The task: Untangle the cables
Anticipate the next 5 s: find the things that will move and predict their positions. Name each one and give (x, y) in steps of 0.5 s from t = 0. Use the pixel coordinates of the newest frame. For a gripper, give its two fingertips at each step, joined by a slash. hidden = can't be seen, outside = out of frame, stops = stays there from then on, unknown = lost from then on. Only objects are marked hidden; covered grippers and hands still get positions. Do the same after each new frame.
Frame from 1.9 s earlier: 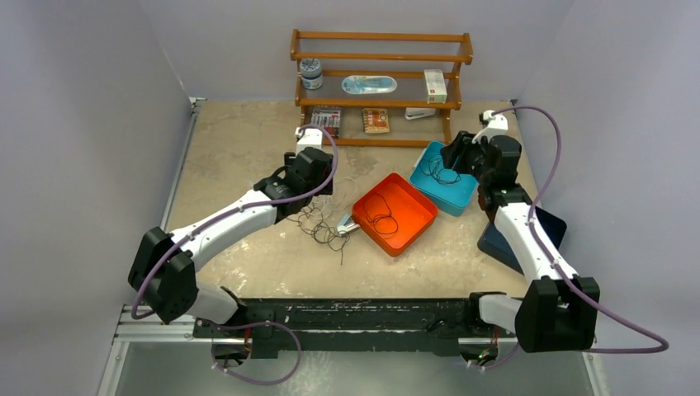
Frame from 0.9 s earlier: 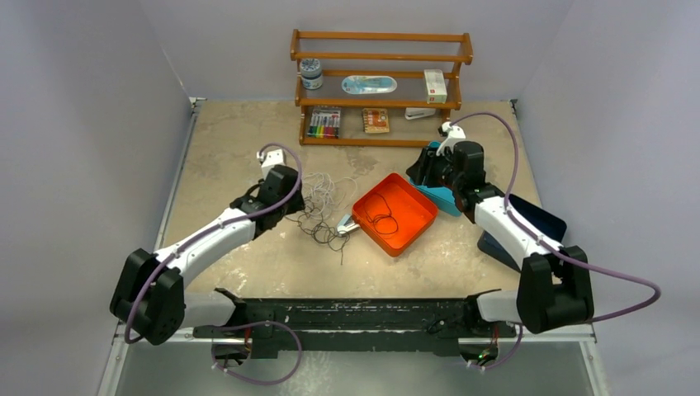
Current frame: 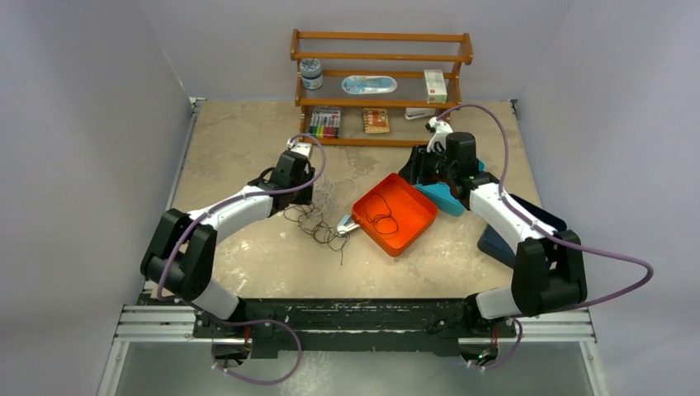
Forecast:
dark brown cable: (307, 219) (307, 219) (307, 219) (307, 219) (307, 219) (307, 219) (305, 213) (301, 198) (299, 179) (294, 152) (289, 123)
robot's left gripper: (296, 193)/(309, 195) (301, 199)/(314, 202) (303, 197)/(318, 200) (299, 192)/(314, 194) (300, 199)/(315, 201) (302, 199)/(307, 200) (299, 188)/(300, 189) (287, 136)/(289, 136) (282, 107)/(283, 107) (273, 73)/(275, 73) (258, 3)/(260, 3)
robot's right gripper: (400, 173)/(412, 171) (398, 171)/(410, 169) (396, 174)/(408, 172) (394, 175)/(406, 174) (393, 176)/(404, 174) (392, 176)/(404, 174) (395, 169)/(408, 167) (361, 162)/(376, 152) (297, 179)/(307, 164) (297, 187)/(305, 178) (298, 197)/(304, 190)

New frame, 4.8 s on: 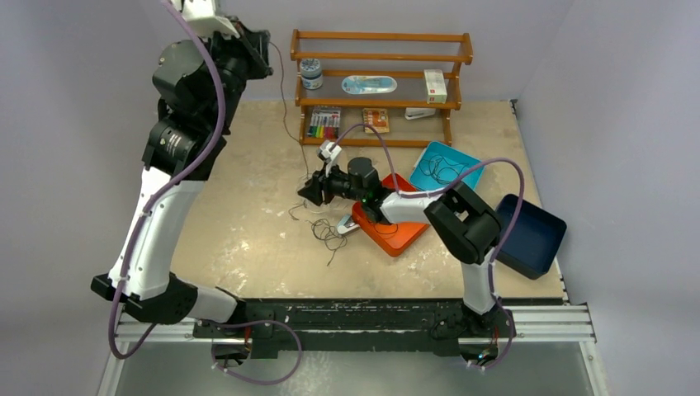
dark brown cable: (291, 133) (284, 101) (278, 68) (291, 76) (295, 80) (293, 78) (307, 86) (297, 91) (306, 86) stops
robot's left gripper: (265, 30)/(267, 30) outside outside outside outside outside outside outside stops
robot's right gripper: (298, 192)/(304, 185) (299, 203)/(305, 197) (305, 211)/(312, 203) (309, 185)/(321, 170) (319, 182)/(334, 169) (327, 174)/(342, 161) (314, 157)/(320, 143) (308, 159)/(311, 148) (305, 154)/(306, 149) (312, 157)/(313, 155) (309, 157)/(318, 134)

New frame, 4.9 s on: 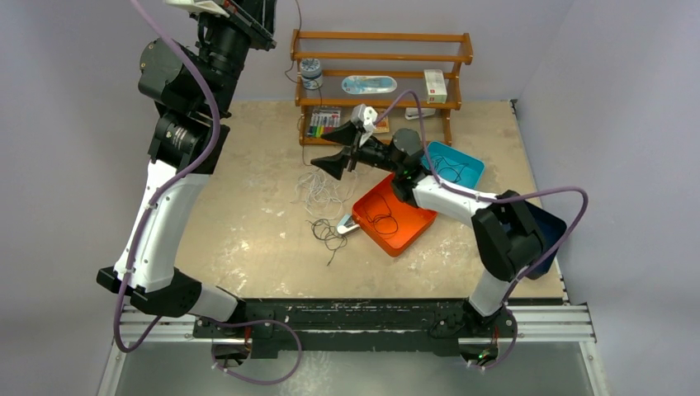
dark brown cable: (305, 88) (313, 92) (331, 107) (364, 139) (392, 159) (424, 161) (441, 160) (445, 164) (447, 169) stops
robot's left gripper: outside outside (282, 3)/(284, 3) (320, 88)/(322, 88) (363, 131)/(364, 131) (387, 145)/(389, 145) (400, 156)/(402, 157) (418, 144)/(419, 145) (431, 150)/(431, 151) (428, 162)/(440, 168) (405, 132)/(426, 138)
robot's right gripper: (311, 160)/(319, 137) (305, 143)/(306, 140) (324, 153)/(324, 153) (378, 162)/(378, 162) (424, 153)/(424, 153) (465, 149)/(465, 149) (478, 153)/(478, 153) (485, 150)/(485, 150) (474, 159)/(474, 159) (470, 160)/(470, 160) (468, 156)/(468, 156)

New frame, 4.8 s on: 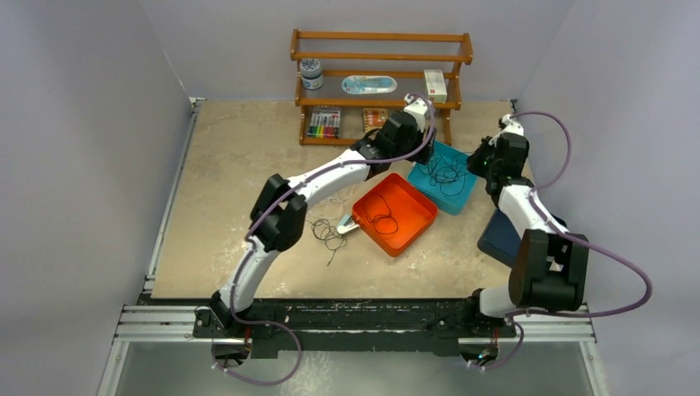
robot's left gripper: (415, 144)/(433, 152) (374, 134)/(396, 140) (330, 151)/(353, 156) (319, 156)/(343, 160) (306, 171)/(331, 172) (307, 176)/(331, 177) (314, 174)/(328, 175) (317, 173)/(318, 173) (309, 161)/(310, 161) (301, 145)/(303, 145) (302, 148)/(303, 148)
robot's right gripper: (469, 159)/(469, 159) (457, 160)/(457, 160) (440, 171)/(445, 172) (452, 145)/(472, 149) (429, 147)/(446, 147) (433, 157)/(450, 160) (435, 156)/(452, 159) (436, 156)/(453, 159) (450, 156)/(469, 162) (464, 159)/(483, 172) (490, 173)/(513, 196)

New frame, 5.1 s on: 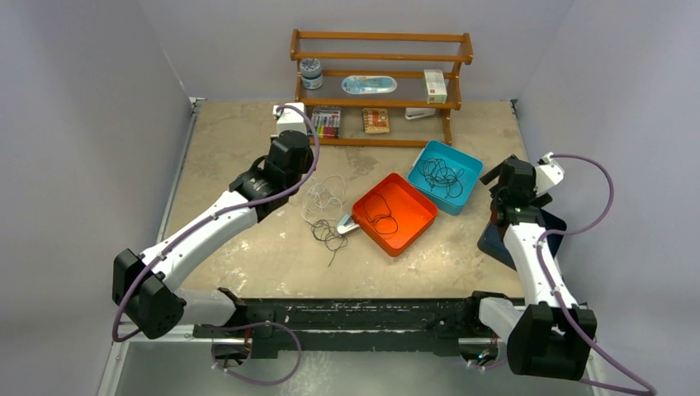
dark brown cable: (439, 176) (439, 176) (439, 176) (427, 176) (416, 175) stops
long white cable: (324, 195) (324, 195) (324, 195) (323, 193) (321, 192) (319, 189) (317, 184) (316, 179) (317, 173) (318, 165) (314, 146)
thin white cable: (322, 200) (322, 200) (322, 200) (321, 200) (320, 199) (319, 199) (319, 199) (319, 198) (320, 196) (321, 193) (320, 185)
coiled black cable: (328, 236) (328, 236) (328, 236) (323, 240) (317, 244) stops
orange tray: (395, 213) (395, 213) (395, 213) (387, 216) (380, 218) stops
looped black cable: (381, 217) (381, 217) (381, 217) (374, 219) (367, 222) stops
teal tray: (445, 177) (445, 177) (445, 177) (432, 176) (419, 175) (411, 174) stops
thin dark cable: (440, 175) (440, 175) (440, 175) (429, 175) (417, 175) (410, 175) stops
navy blue tray: (523, 235) (523, 235) (510, 232) (491, 226) (471, 220) (459, 217) stops
small blue and white stapler: (348, 225) (348, 225) (348, 225) (341, 229) (334, 233) stops
robot's left gripper: (302, 148)/(303, 148) (303, 149)/(304, 149) (303, 151)/(305, 151) (305, 151)/(306, 151) (306, 146)/(307, 146) (306, 130)/(308, 130) (306, 112)/(307, 112) (305, 108)/(307, 108) (312, 109)/(314, 109) (317, 108)/(318, 108) (309, 89)/(310, 90)
robot's right gripper: (496, 177)/(518, 201) (485, 191)/(505, 216) (464, 186)/(483, 206) (431, 182)/(450, 198) (415, 180)/(435, 193) (442, 162)/(467, 173) (421, 159)/(447, 157) (388, 162)/(413, 153) (361, 170)/(381, 149) (317, 159)/(334, 132) (304, 155)/(313, 141)

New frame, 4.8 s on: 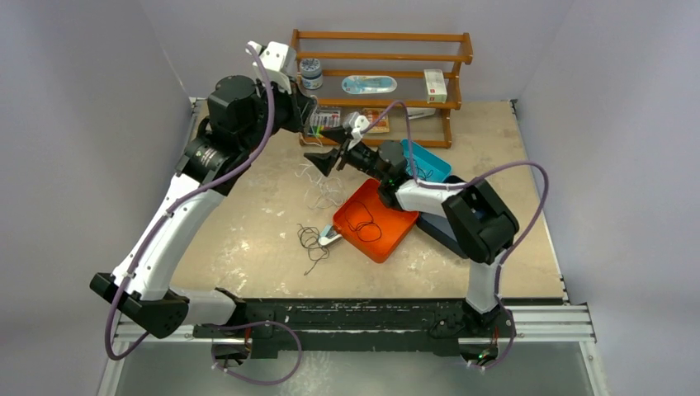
long white cable: (316, 156) (311, 126) (297, 109) (283, 93) (272, 71) (266, 89) (258, 87) (273, 98) (291, 114) (325, 104) (332, 114)
thin white cable: (322, 189) (318, 175) (314, 179) (311, 183) (310, 185) (308, 192) (307, 197) (309, 201) stops
robot's left gripper: (314, 99)/(316, 99) (296, 65)/(297, 65) (278, 40)/(280, 40) outside outside outside outside outside outside (312, 15)/(313, 16) (326, 20)/(328, 21)
robot's right gripper: (305, 153)/(318, 132) (299, 157)/(303, 150) (291, 174)/(294, 169) (290, 187)/(294, 182) (290, 189)/(294, 183) (289, 192)/(292, 186) (288, 189)/(296, 178) (314, 173)/(329, 159) (349, 156)/(366, 132) (337, 148)/(354, 115) (320, 138)/(333, 112)

